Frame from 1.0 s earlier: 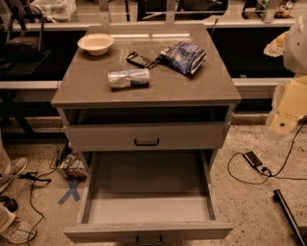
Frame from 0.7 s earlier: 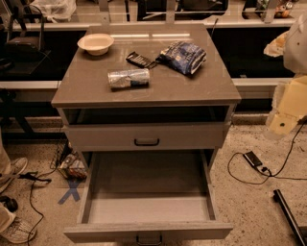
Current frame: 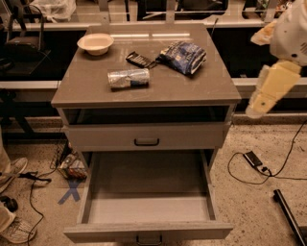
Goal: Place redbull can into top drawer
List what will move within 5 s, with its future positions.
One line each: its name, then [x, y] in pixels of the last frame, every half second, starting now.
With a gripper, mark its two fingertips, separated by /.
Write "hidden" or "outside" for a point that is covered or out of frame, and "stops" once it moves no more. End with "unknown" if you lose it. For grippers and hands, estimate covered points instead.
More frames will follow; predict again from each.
silver and blue Red Bull can: [129, 78] [129, 78] [129, 78] [129, 78] [129, 78] [129, 78] [129, 78] [128, 78] [128, 75] [142, 80] [157, 84]
robot gripper: [253, 114]/[252, 40] [218, 95]/[218, 37] [185, 85]/[186, 40] [162, 84]/[162, 53] [157, 86]/[159, 56] [148, 88]/[149, 59] [139, 90]/[140, 62] [135, 89]/[136, 65] [132, 85]/[134, 69] [145, 90]/[148, 72] [159, 94]/[162, 76]

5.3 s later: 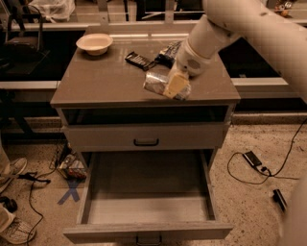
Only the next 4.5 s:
silver and blue Red Bull can: [167, 86] [174, 99] [180, 120] [182, 142] [177, 160] [174, 176] [170, 185] [166, 193] [165, 196] [165, 196]
robot gripper: [167, 97]/[172, 78] [174, 110]/[177, 91] [179, 130]/[182, 112] [180, 152]/[183, 136] [176, 170]/[179, 155] [171, 185]/[174, 171] [168, 194]/[171, 181] [164, 201]/[166, 189] stops

